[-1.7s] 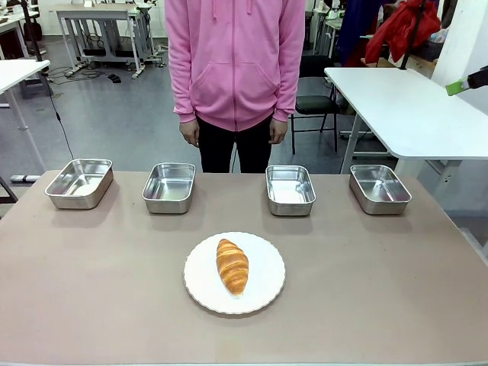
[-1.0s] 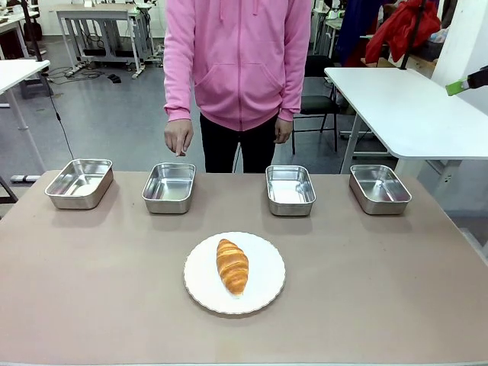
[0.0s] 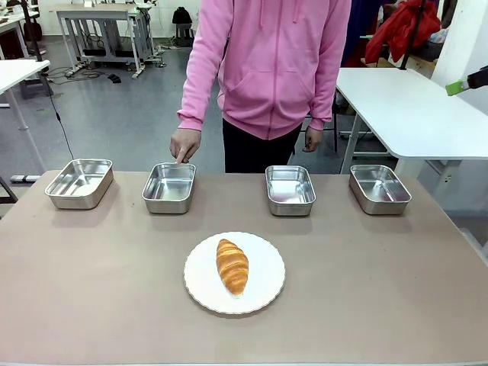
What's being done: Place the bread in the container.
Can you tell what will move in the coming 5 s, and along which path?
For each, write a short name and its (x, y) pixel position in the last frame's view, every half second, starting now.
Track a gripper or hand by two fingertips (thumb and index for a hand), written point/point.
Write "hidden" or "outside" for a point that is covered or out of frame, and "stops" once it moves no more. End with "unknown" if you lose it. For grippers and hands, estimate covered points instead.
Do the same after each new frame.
hand on the right: (307, 147)/(303, 151) (305, 148)/(302, 152) (292, 146)/(290, 151) (273, 142)/(271, 146) stops
robot's left gripper: outside outside (31, 67)/(16, 68) (158, 111)/(117, 105) (218, 176)/(174, 178) (222, 172)/(177, 174) (227, 186)/(184, 190) (235, 225)/(194, 234) (251, 249)/(211, 259) (255, 258)/(215, 268) (250, 265)/(212, 272)

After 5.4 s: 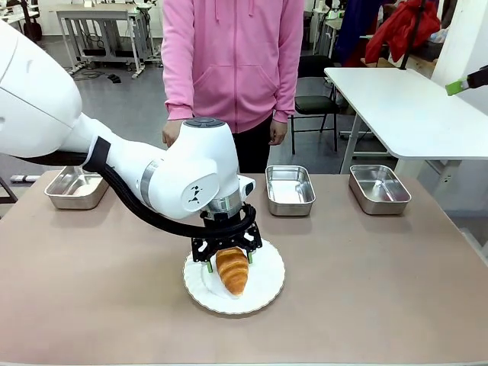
croissant: (233, 266) (233, 266) (233, 266) (220, 243) (200, 203) (180, 164) (174, 159) (173, 162) (173, 167) (172, 175) (169, 186)
robot's left gripper: (249, 265)/(215, 271) (246, 266)/(221, 270) (245, 266)/(222, 269) (245, 264)/(222, 267) (227, 207)/(203, 210) (193, 158)/(172, 159) (190, 165)/(172, 165) (189, 166)/(171, 165) (188, 170)/(170, 169) (188, 176)/(167, 175) (189, 175)/(161, 174)

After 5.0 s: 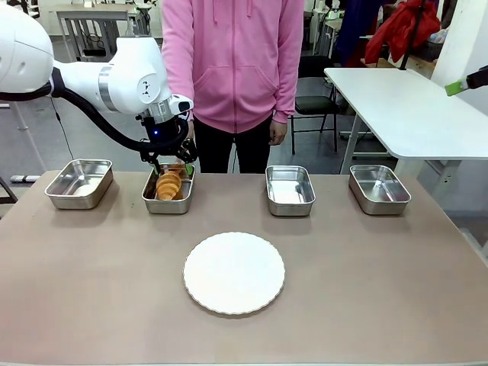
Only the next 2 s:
hand on the left: (186, 153)/(179, 162) (186, 153)/(179, 162) (187, 152)/(181, 161) (191, 148)/(187, 157) (195, 144)/(194, 152)
robot's left gripper: (189, 175)/(161, 174) (190, 176)/(161, 174) (192, 169)/(162, 168) (169, 154)/(135, 157) (151, 186)/(113, 189)

